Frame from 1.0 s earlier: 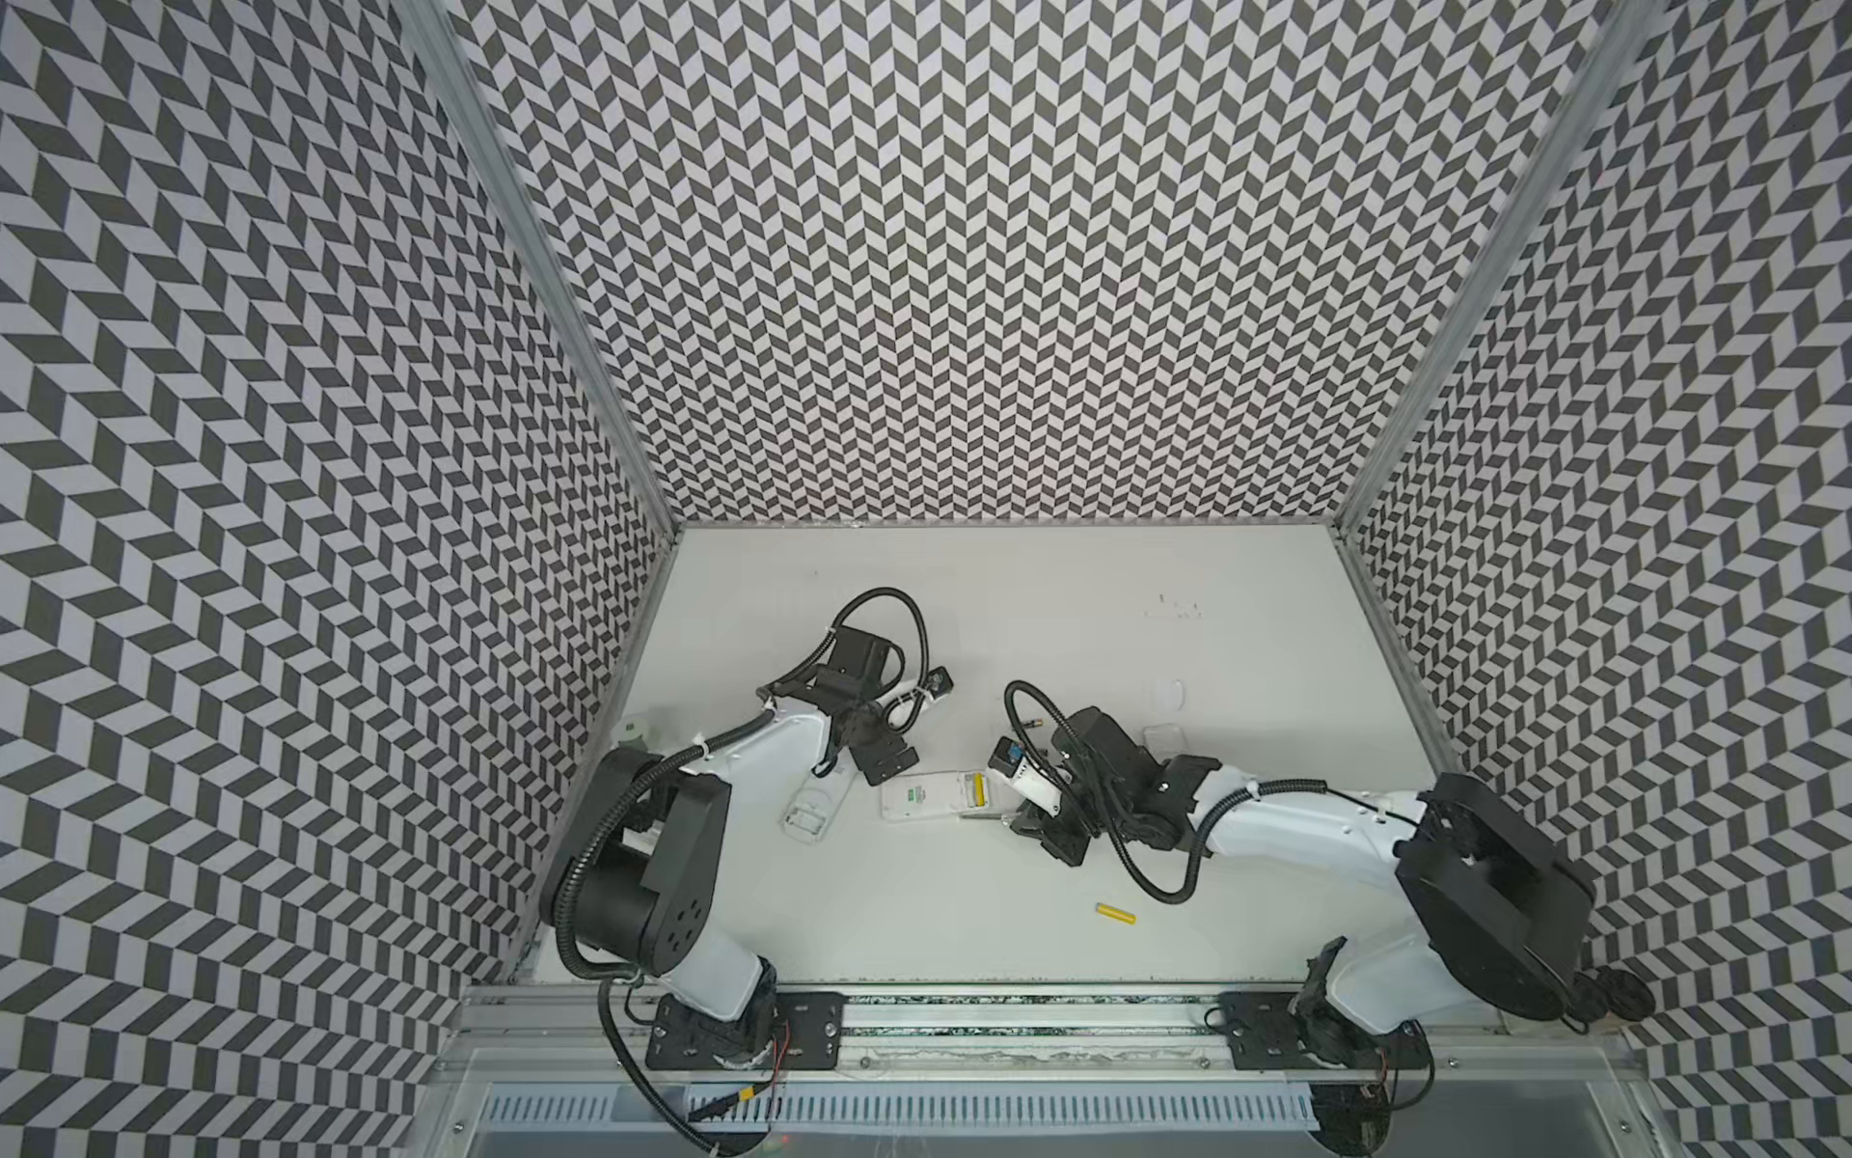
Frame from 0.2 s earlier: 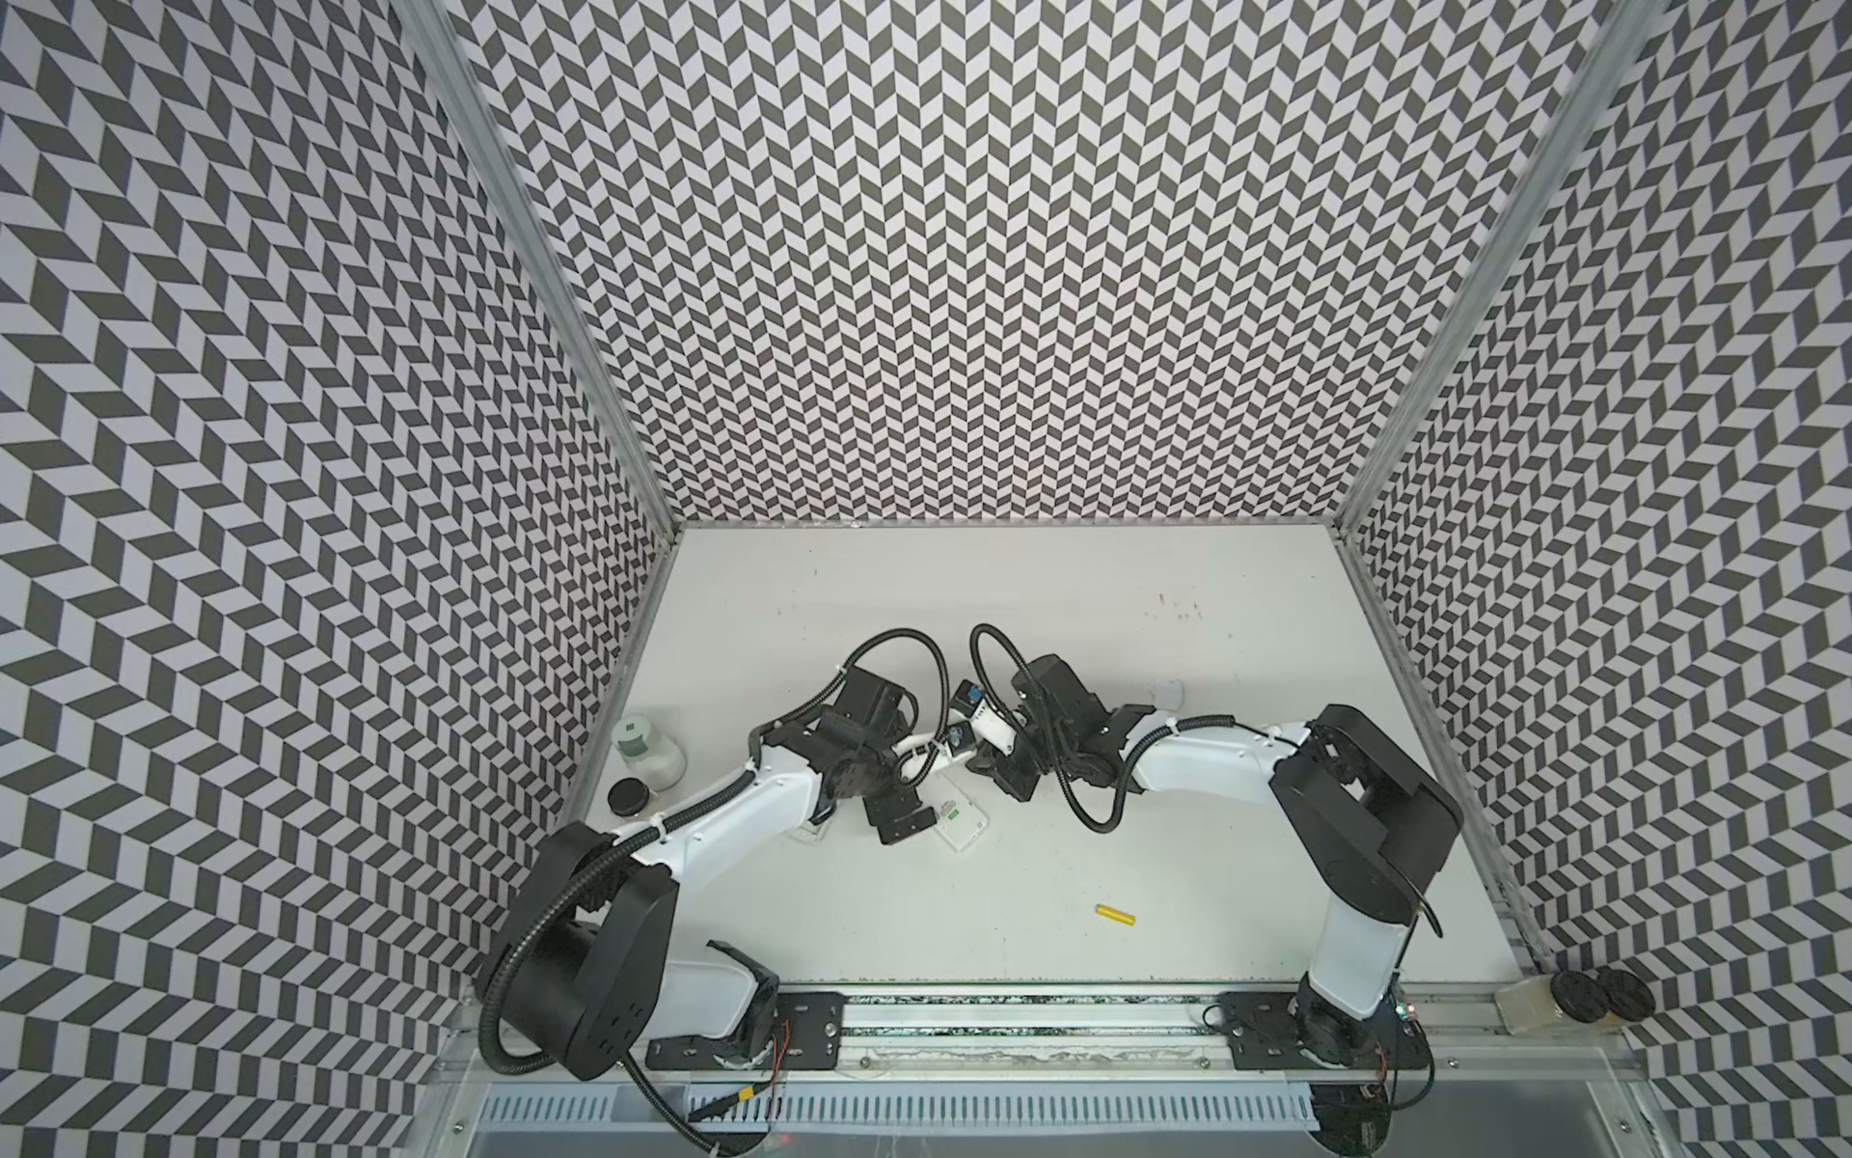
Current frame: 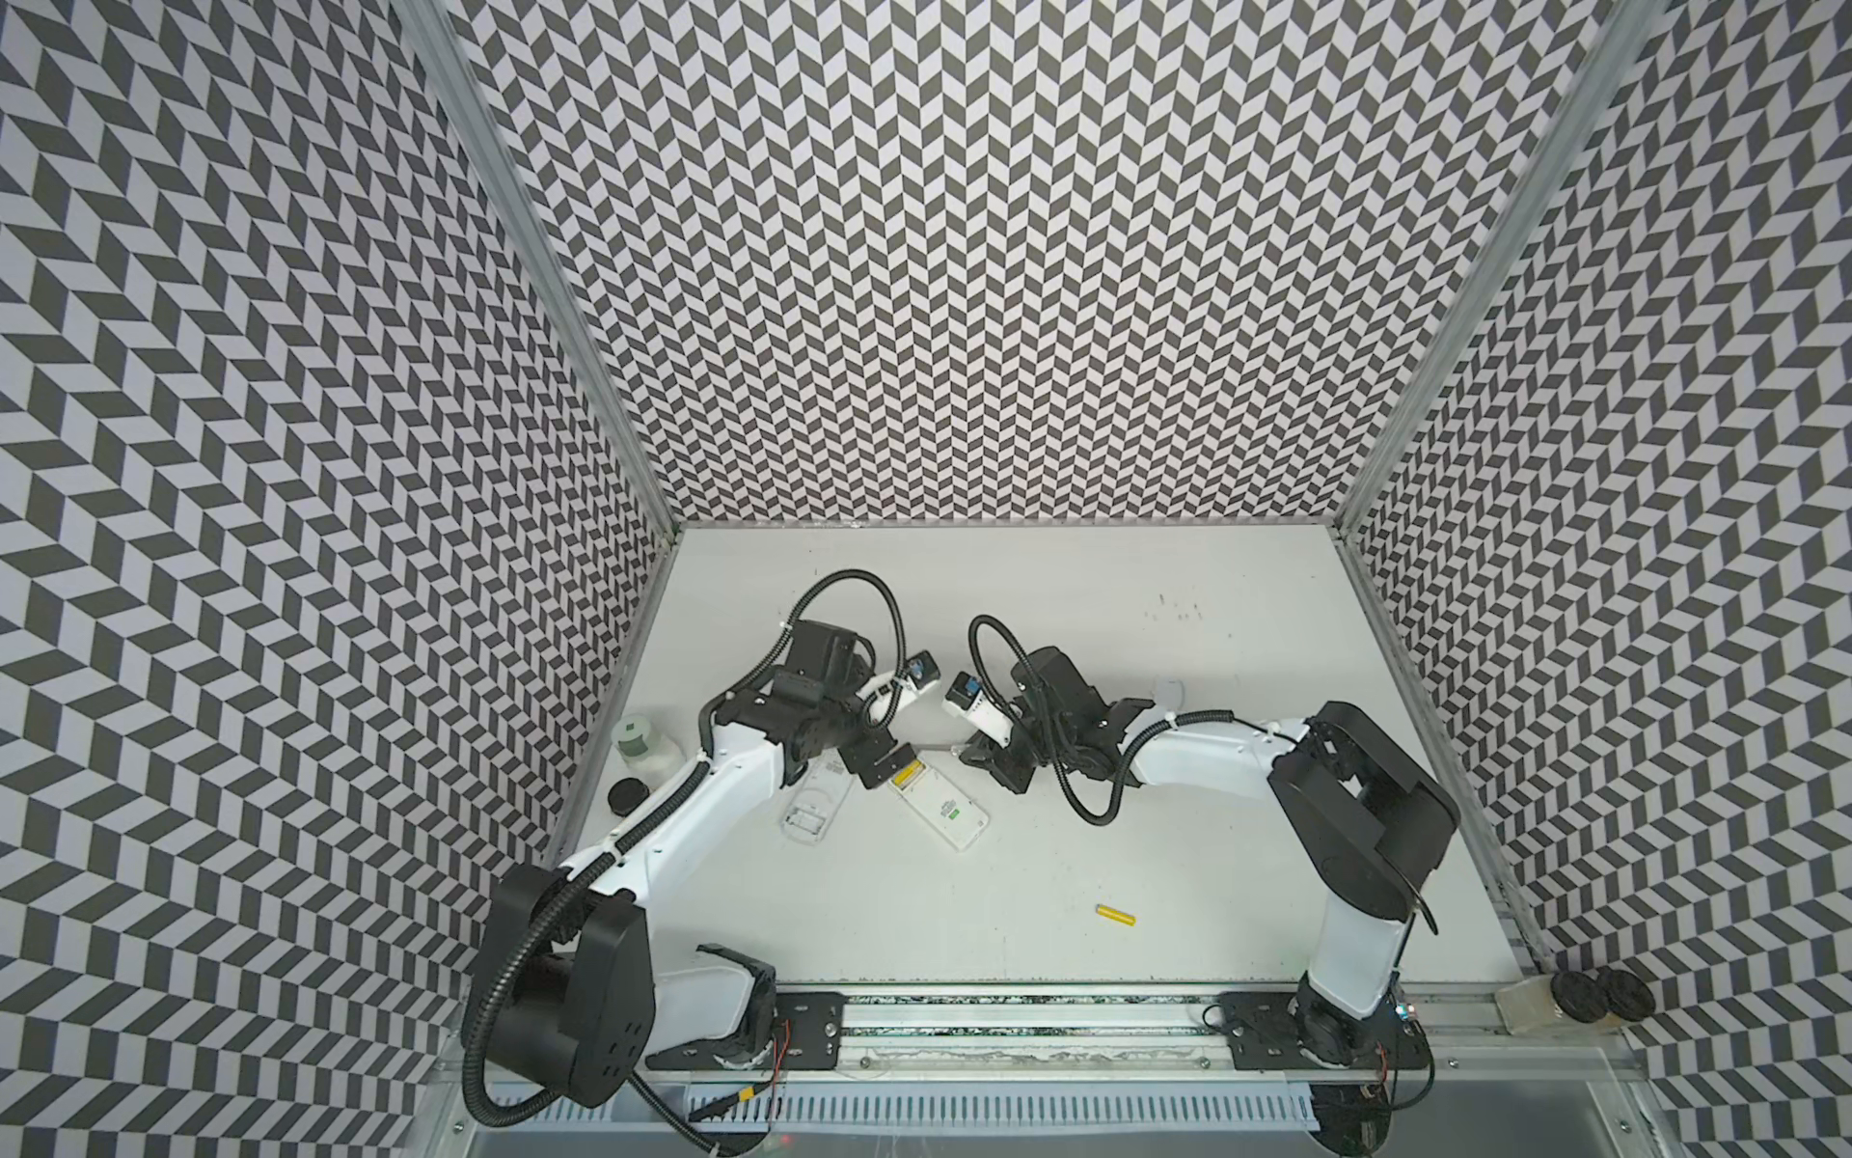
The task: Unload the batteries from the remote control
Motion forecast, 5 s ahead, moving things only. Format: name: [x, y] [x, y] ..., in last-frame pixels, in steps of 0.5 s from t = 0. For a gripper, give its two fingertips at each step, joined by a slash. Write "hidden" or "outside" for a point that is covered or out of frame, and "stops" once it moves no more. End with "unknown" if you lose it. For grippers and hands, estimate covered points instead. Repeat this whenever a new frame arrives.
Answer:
thin clear-handled screwdriver: [958, 750] [948, 806] [955, 845] [978, 822] [998, 799] [964, 808] hidden hidden hidden hidden hidden
robot's left gripper: [878, 685]/[914, 750] [835, 641]/[857, 712] [895, 711]/[879, 783] [907, 729]/[880, 796] [910, 761]/[883, 821] [911, 774]/[892, 816] [908, 776]/[894, 811] [909, 777]/[895, 811] [910, 778]/[896, 811] [912, 769]/[891, 827] [906, 751]/[889, 815]
robot's right gripper: [962, 759]/[966, 749] [963, 777]/[967, 766] [973, 855]/[976, 844] [993, 827]/[996, 815] [978, 781]/[980, 769] [962, 791]/[962, 778] [968, 798]/[967, 786] [957, 801]/[954, 789] [951, 816]/[950, 803] [959, 798]/[963, 786] [950, 790]/[954, 778]

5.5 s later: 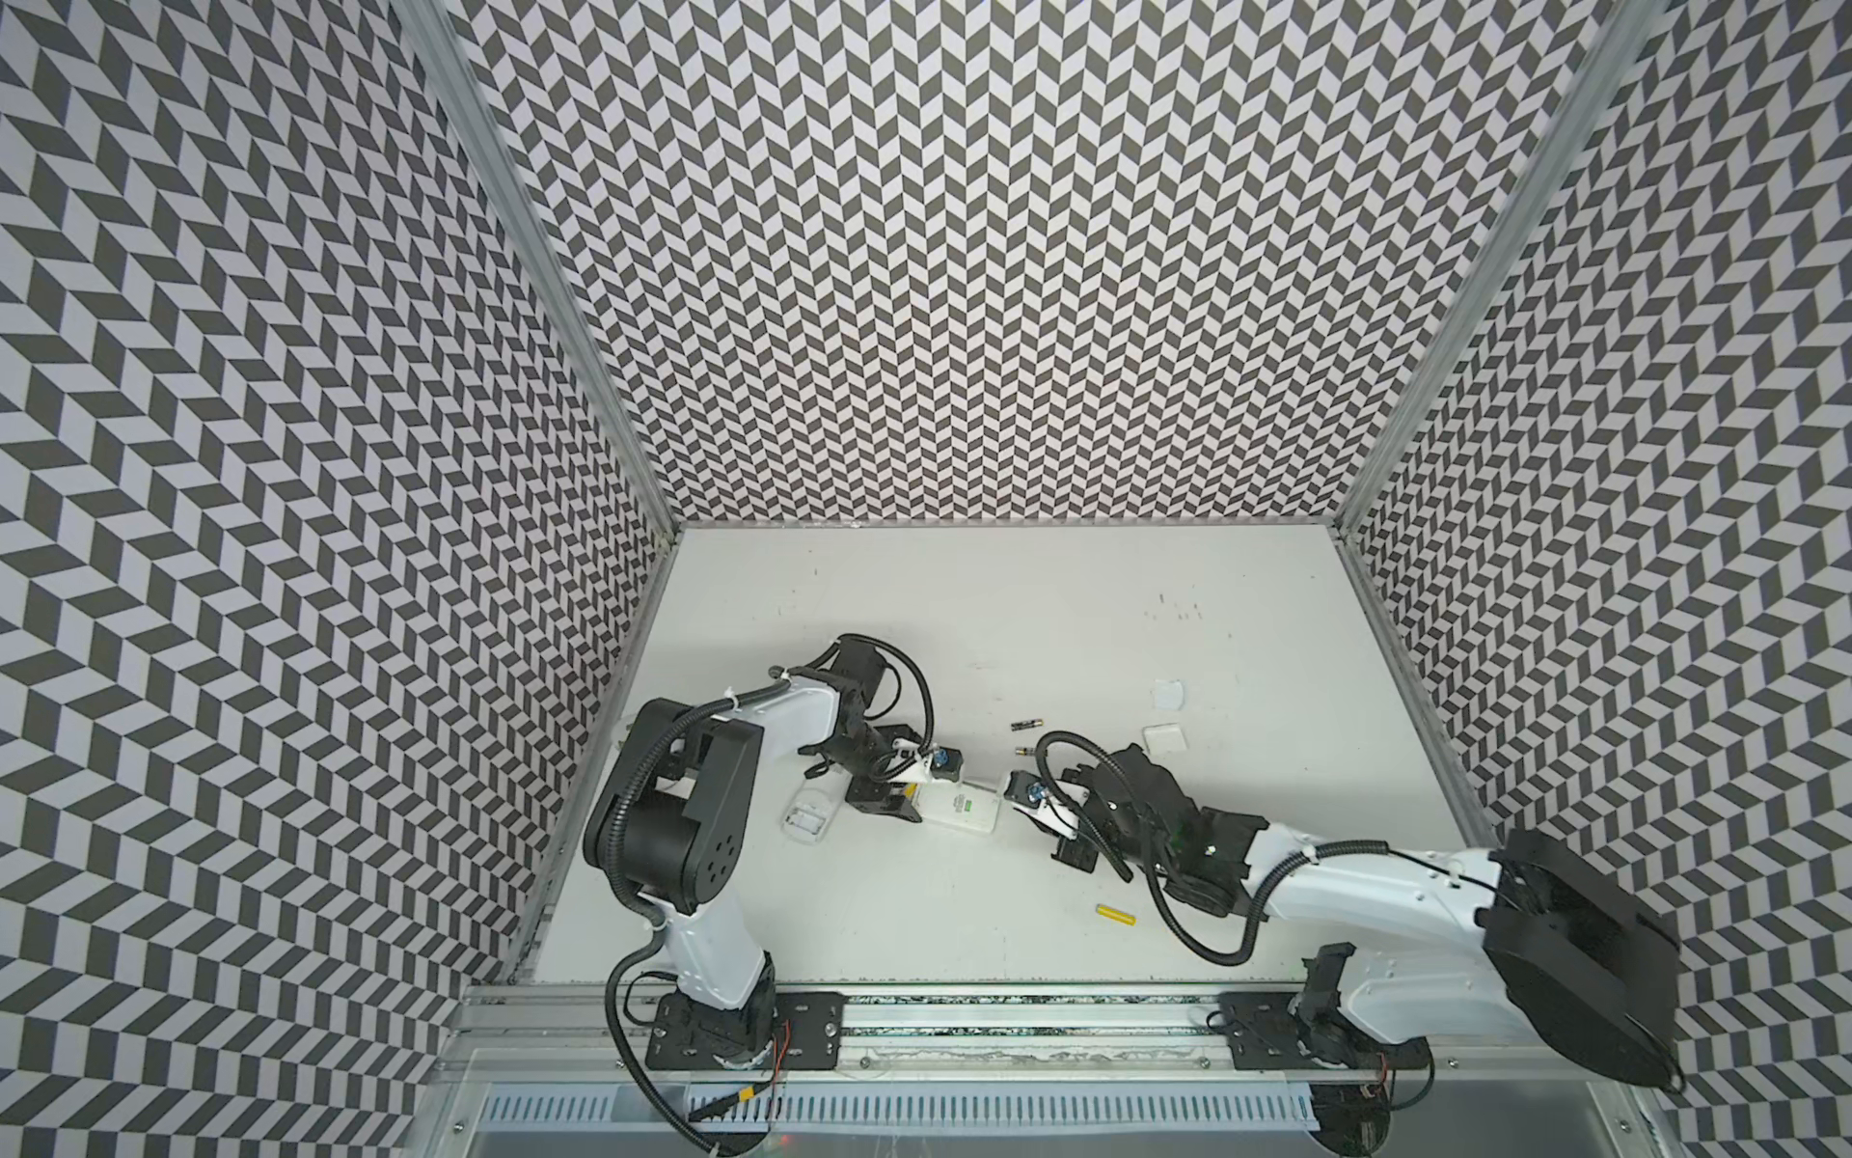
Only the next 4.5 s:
white remote control: [949, 802] [990, 727] [992, 692] [981, 683] [988, 635] [967, 637] [912, 680] stops
yellow battery: [909, 793] [949, 744] hidden hidden [995, 622] hidden [969, 651] stops
thin clear-handled screwdriver: [1036, 813] [1074, 715] [1071, 715] [1050, 727] [1051, 706] [1068, 688] [1077, 663] [1061, 711] stops
robot's left gripper: [927, 778]/[916, 817] [962, 734]/[967, 752] [979, 718]/[986, 708] [977, 712]/[977, 690] [990, 666]/[982, 640] [946, 621]/[965, 615] [887, 699]/[916, 700] [847, 671]/[903, 673] [752, 645]/[823, 651] [763, 678]/[834, 689]
robot's right gripper: [1019, 803]/[1023, 791] [1085, 734]/[1093, 724] [1084, 733]/[1091, 724] [1064, 739]/[1070, 730] [1060, 725]/[1067, 716] [1082, 700]/[1091, 693] [1081, 674]/[1091, 670] [1084, 661]/[1135, 646] [1162, 608]/[1237, 602] [1199, 622]/[1277, 622]

